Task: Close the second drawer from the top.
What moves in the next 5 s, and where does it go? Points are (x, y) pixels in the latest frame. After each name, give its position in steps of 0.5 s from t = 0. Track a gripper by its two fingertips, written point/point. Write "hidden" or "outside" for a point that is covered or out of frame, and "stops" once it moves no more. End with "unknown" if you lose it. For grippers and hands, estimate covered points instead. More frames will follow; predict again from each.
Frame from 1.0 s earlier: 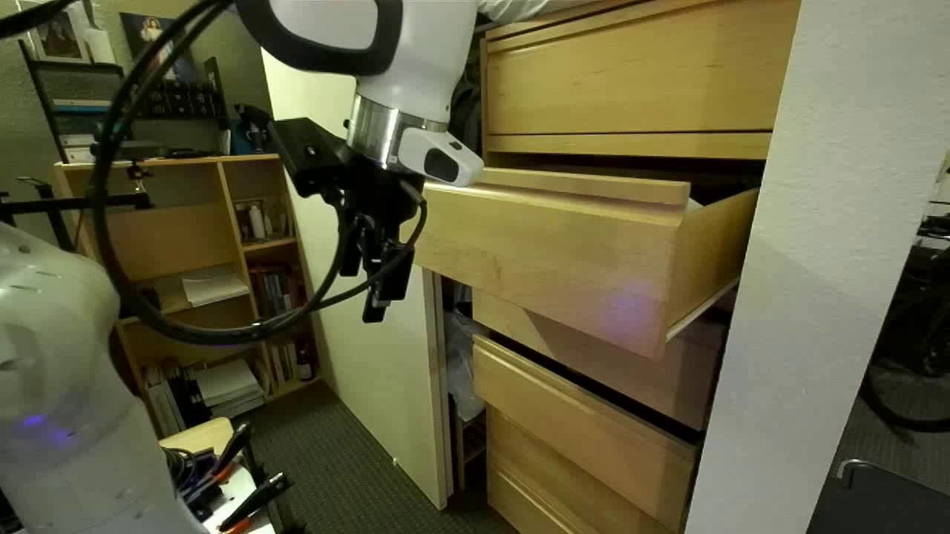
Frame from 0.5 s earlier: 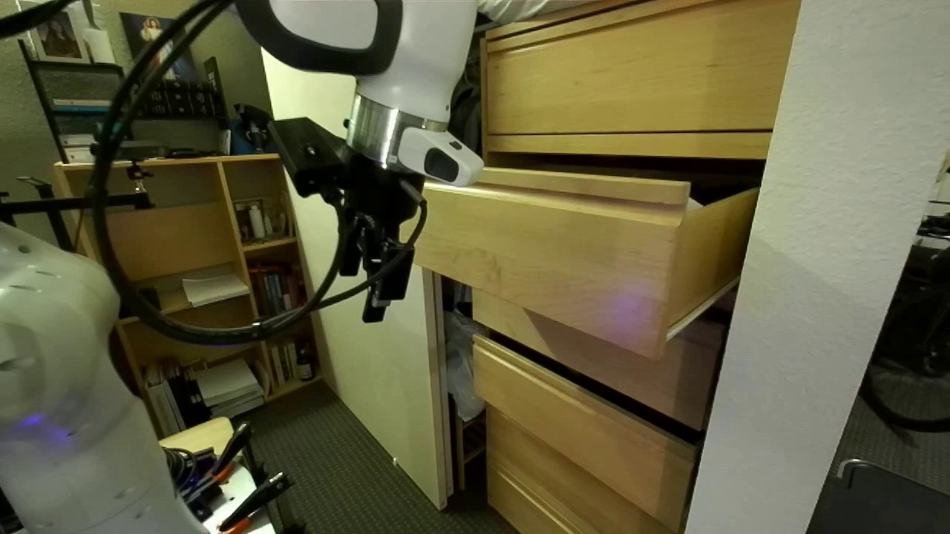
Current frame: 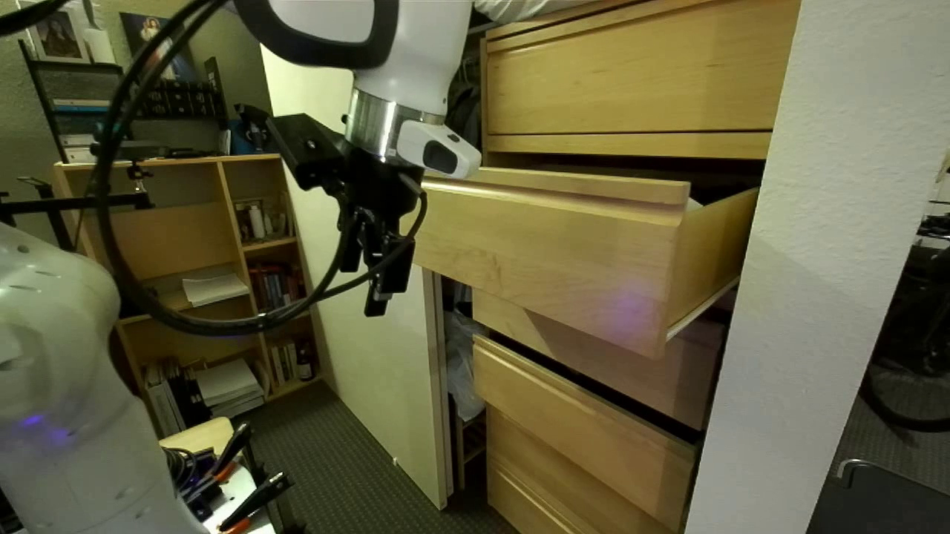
light wooden drawer: (564, 249) (564, 249) (564, 249) (564, 249) (564, 249) (570, 248) (578, 244) (583, 240) (589, 236) (596, 231) (603, 226)
gripper: (372, 314)/(350, 275) (379, 261)/(345, 236) (399, 225)/(356, 213) (407, 213)/(363, 209) (434, 218)/(395, 215) (460, 213)/(424, 209) (480, 211)/(445, 209) (493, 209)/(459, 207) (505, 203)/(473, 202) (516, 190)/(485, 192) (523, 185)/(494, 188)

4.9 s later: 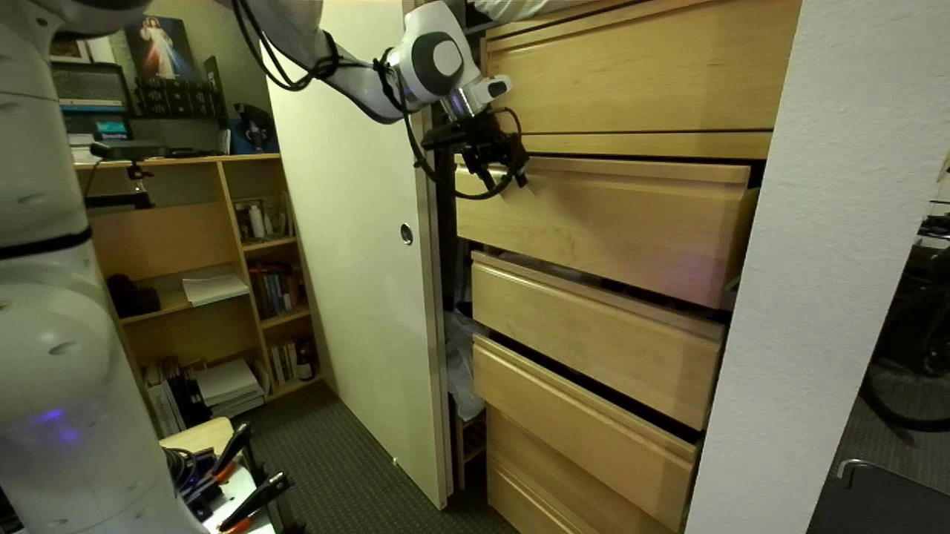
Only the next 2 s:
gripper: (523, 186)/(493, 188) (522, 184)/(494, 186) (525, 179)/(498, 182) (498, 172)/(469, 174) (455, 177)/(421, 179)

